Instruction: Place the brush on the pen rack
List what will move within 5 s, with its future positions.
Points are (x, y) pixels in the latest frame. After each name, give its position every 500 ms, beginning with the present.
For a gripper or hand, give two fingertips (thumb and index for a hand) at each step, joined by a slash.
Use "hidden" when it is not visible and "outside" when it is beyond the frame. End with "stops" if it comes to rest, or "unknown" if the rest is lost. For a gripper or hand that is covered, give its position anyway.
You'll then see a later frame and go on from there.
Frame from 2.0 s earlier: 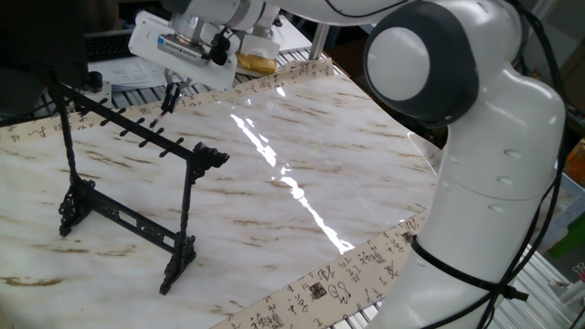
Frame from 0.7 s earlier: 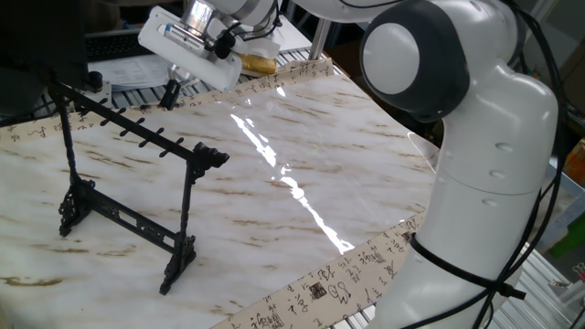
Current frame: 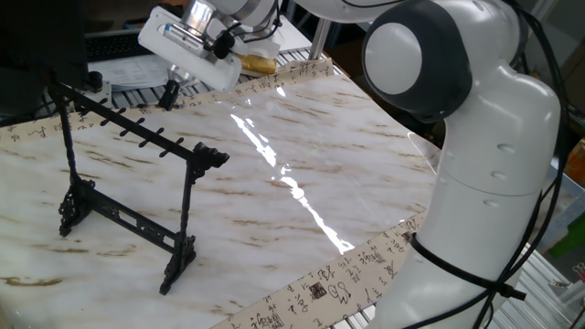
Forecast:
red-handled calligraphy brush: (163, 106) (162, 104) (161, 101) (158, 101) (153, 101) (150, 101) (147, 102) stops
human hand: outside outside (99, 9)/(90, 14) (99, 16)/(93, 27) stops
gripper: (165, 110)/(164, 110) (164, 110)/(163, 109) (163, 105)/(162, 104) (159, 104)/(158, 104) (153, 105)/(153, 104) (152, 106)/(151, 105) (150, 107)/(149, 106) stops

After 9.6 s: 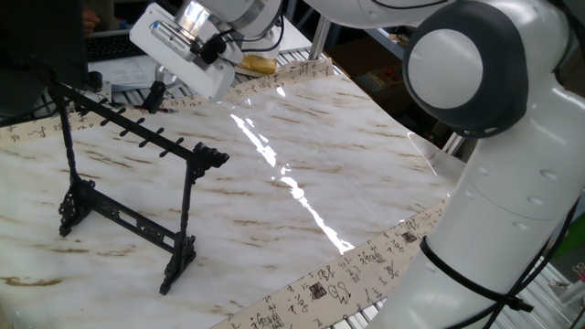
red-handled calligraphy brush: (146, 109) (145, 111) (143, 113) (142, 117) (141, 124) (140, 130) (139, 131) (135, 134) (131, 137) (128, 140) (124, 143)
gripper: (149, 113)/(148, 112) (148, 113)/(147, 112) (147, 115)/(146, 115) (146, 120)/(145, 120) (146, 129)/(145, 128) (144, 137)/(144, 136) stops

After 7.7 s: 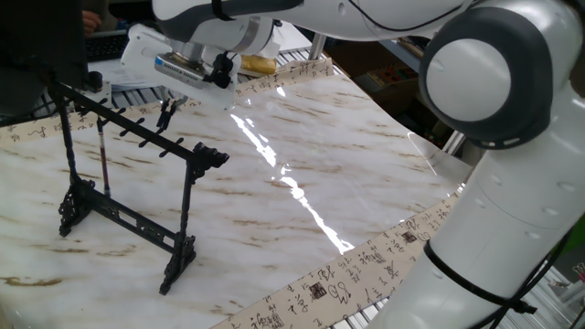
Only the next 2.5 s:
human hand: (100, 19)/(97, 27) (100, 19)/(97, 27) (108, 13)/(105, 21) (117, 14)/(118, 23) (127, 17)/(132, 27) (131, 18)/(138, 28)
gripper: (162, 152)/(131, 123) (169, 124)/(169, 124) (182, 117)/(182, 117) (197, 111)/(197, 111) (216, 107)/(216, 107) (226, 106)/(226, 106)

